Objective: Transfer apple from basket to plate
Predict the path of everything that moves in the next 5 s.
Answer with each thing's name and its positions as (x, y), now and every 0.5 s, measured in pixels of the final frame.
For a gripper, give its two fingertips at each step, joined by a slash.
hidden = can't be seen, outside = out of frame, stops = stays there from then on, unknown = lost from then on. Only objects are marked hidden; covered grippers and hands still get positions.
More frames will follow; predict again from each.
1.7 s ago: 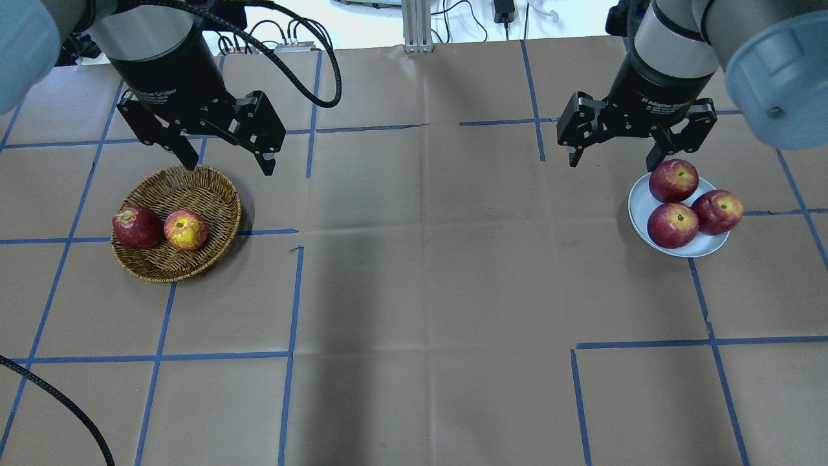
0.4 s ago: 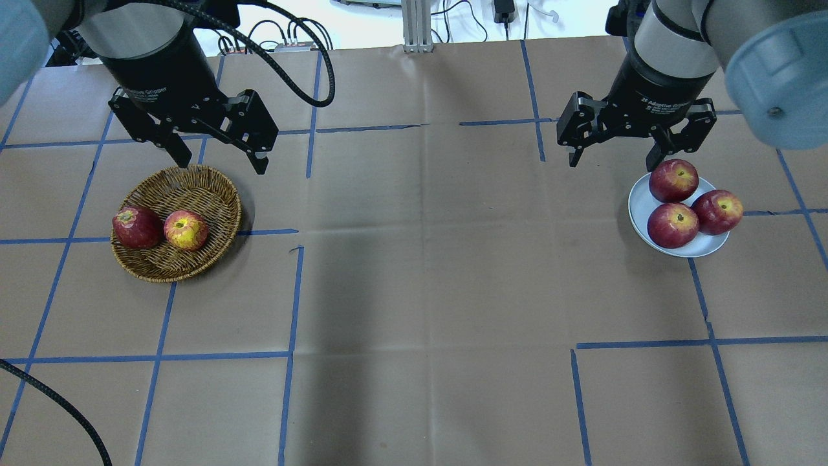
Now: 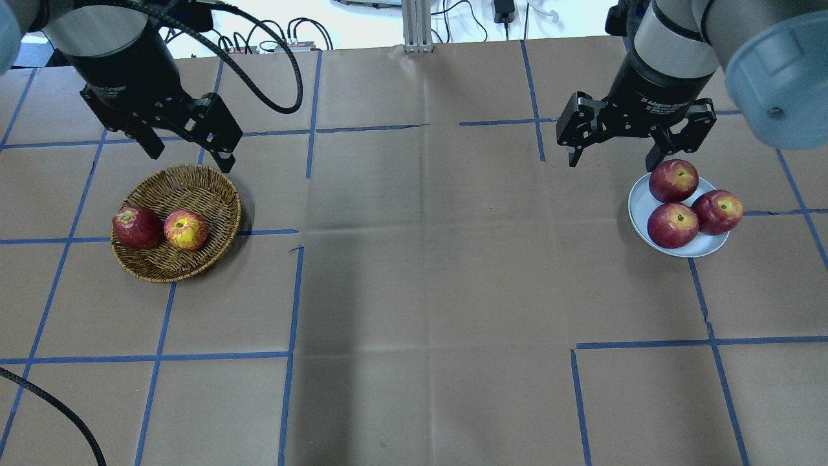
red-yellow apple: (186, 230) (186, 230) (186, 230) (186, 230) (186, 230) (186, 230) (186, 230) (184, 226) (183, 215) (218, 194) (304, 200)
robot's left gripper: (165, 156)/(229, 168) (140, 186)/(189, 203) (148, 204)/(189, 223) (164, 209)/(201, 228) (171, 214)/(206, 232) (174, 223)/(208, 239) (176, 224)/(209, 240) (182, 227)/(206, 238) (176, 210)/(198, 220) (205, 186)/(230, 195) (293, 195)/(322, 201)

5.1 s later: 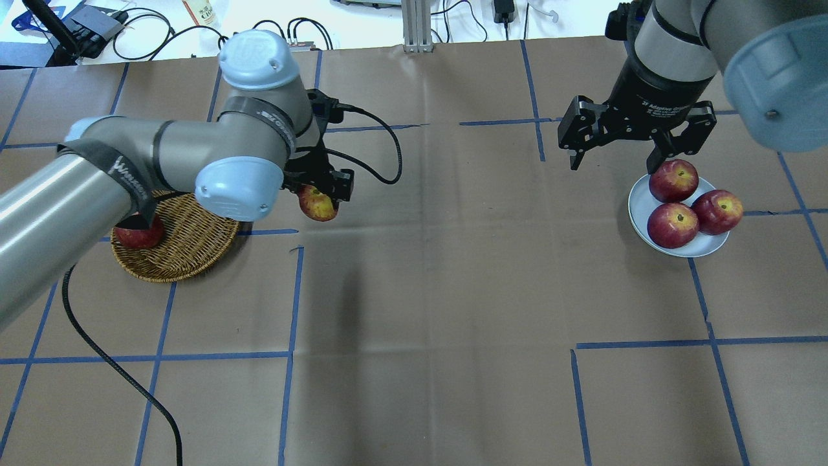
red-yellow apple: (318, 201) (384, 211) (417, 220) (420, 221) stops
robot's left gripper: (309, 198)/(337, 203) (382, 209)/(410, 213) (408, 217)/(434, 221) (410, 218)/(436, 222) (411, 220)/(437, 223) (409, 217)/(441, 221) (400, 194)/(446, 200) (338, 137)/(394, 144) (249, 109)/(312, 121) (227, 132)/(289, 144) (216, 128)/(278, 139)
robot's right gripper: (576, 163)/(647, 168) (576, 163)/(647, 167) (576, 163)/(646, 168) (577, 165)/(647, 166) (576, 165)/(646, 166) (575, 165)/(645, 166) (575, 165)/(644, 166) (572, 165)/(641, 166) (539, 160)/(604, 162) (457, 169)/(512, 172) (414, 185)/(462, 188)

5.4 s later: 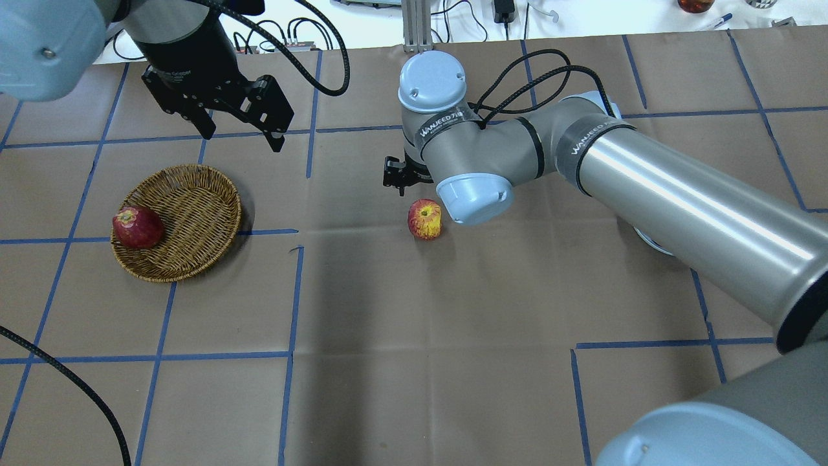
red-yellow apple: (424, 219) (424, 219) (425, 221) (426, 199) (472, 152) (595, 135) (699, 148) (722, 169) (717, 182) (713, 190) (705, 189)
robot's right gripper: (405, 194)/(451, 197) (405, 216)/(449, 217) (410, 223)/(449, 224) (410, 198)/(437, 199) (447, 155)/(478, 154) (573, 134)/(607, 129) (687, 159)/(718, 152) (699, 179)/(728, 171) (695, 190)/(722, 183) (692, 197)/(720, 190) (689, 192)/(734, 180)

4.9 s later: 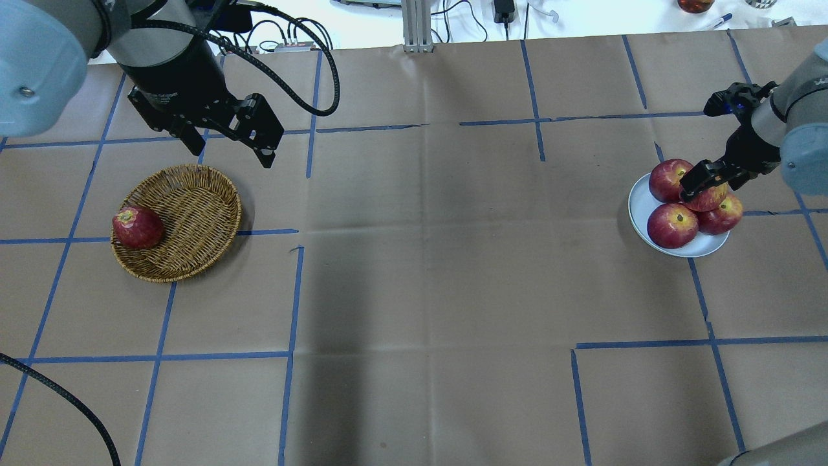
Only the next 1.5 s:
robot's right gripper: (688, 194)/(733, 183) (696, 163)/(746, 147) (663, 132)/(724, 122) (586, 149)/(656, 147)

